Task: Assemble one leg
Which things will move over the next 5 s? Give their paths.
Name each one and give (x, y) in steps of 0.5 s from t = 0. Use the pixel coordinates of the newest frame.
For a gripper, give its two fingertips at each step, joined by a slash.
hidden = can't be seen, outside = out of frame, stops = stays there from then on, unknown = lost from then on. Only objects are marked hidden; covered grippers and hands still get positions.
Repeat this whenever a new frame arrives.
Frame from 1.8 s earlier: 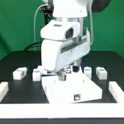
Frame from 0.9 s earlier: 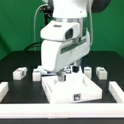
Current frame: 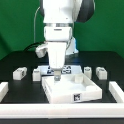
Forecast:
white square tabletop: (71, 88) (71, 88) (71, 88) (71, 88) (71, 88) (70, 87) (70, 87) (67, 92) (76, 91) (77, 91) (85, 92)
gripper: (57, 79)/(57, 73) (54, 78)/(50, 72) (55, 78)/(50, 72) (67, 81)/(61, 74) (64, 82)/(61, 77) (63, 80)/(62, 79) (63, 80)/(62, 79) (62, 84)/(62, 83) (74, 83)/(74, 82) (74, 83)/(73, 82) (82, 84)/(82, 84)

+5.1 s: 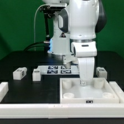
gripper: (83, 84)/(83, 84) (85, 85)/(85, 84) (86, 88)/(84, 82) (86, 88)/(84, 81) (83, 79)/(83, 73) (82, 75)/(85, 70) (78, 74)/(90, 70) (85, 72)/(102, 70) (98, 70)/(114, 68) (94, 70)/(110, 68) (94, 67)/(110, 65)

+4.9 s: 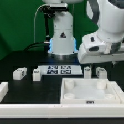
white table leg with tags: (102, 73) (102, 73) (102, 73) (102, 73) (102, 73) (102, 73) (102, 65) (102, 62) (102, 62) (103, 62) (102, 64)
gripper: (94, 68)/(110, 66) (96, 68)/(112, 66) (95, 70)/(111, 69) (94, 73)/(109, 71) (95, 73)/(108, 72) (98, 72)/(105, 72) (97, 67)/(104, 67) (98, 61)/(105, 60) (98, 62)/(105, 61) (98, 61)/(107, 60) (97, 63)/(105, 62)

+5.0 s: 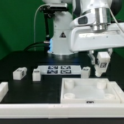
white square tabletop: (89, 93) (89, 93) (89, 93) (89, 93) (89, 93) (88, 93) (87, 93) (86, 93) stops
white table leg with tags: (102, 64) (102, 68) (108, 70) (110, 74) (112, 78) (113, 81) (112, 83) (110, 84) stops
gripper: (97, 63)/(105, 62) (96, 69)/(105, 68) (102, 70)/(110, 69) (111, 79)/(120, 78) (108, 80)/(117, 79) (106, 81)/(115, 80) (106, 84)/(114, 83) (102, 86)/(111, 85) (97, 86)/(116, 85) (98, 83)/(118, 81) (99, 78)/(120, 76)

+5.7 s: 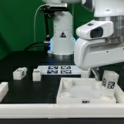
white square tabletop: (86, 93) (86, 93) (87, 93) (87, 93) (90, 92) stops
white table leg with tags: (109, 84) (109, 84) (111, 84) (111, 84) (110, 84) (110, 84) (111, 84) (112, 85) (113, 85) (111, 84) (112, 85)
gripper: (101, 80)/(122, 76) (101, 81)/(122, 77) (106, 81)/(118, 78) (107, 81)/(117, 79) (105, 80)/(116, 80) (105, 79)/(113, 81) (102, 79)/(118, 83) (100, 80)/outside (101, 82)/(122, 78) (106, 81)/(116, 79) (106, 80)/(117, 80)

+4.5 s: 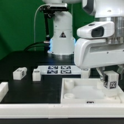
gripper: (106, 81)/(116, 79) (106, 80)/(117, 80) (106, 80)/(116, 82) (107, 79)/(114, 82) (101, 79)/(123, 83) (99, 80)/(123, 80) (99, 82)/(121, 80) (104, 81)/(114, 80) (104, 81)/(114, 81) (107, 80)/(116, 83) (110, 80)/(115, 83)

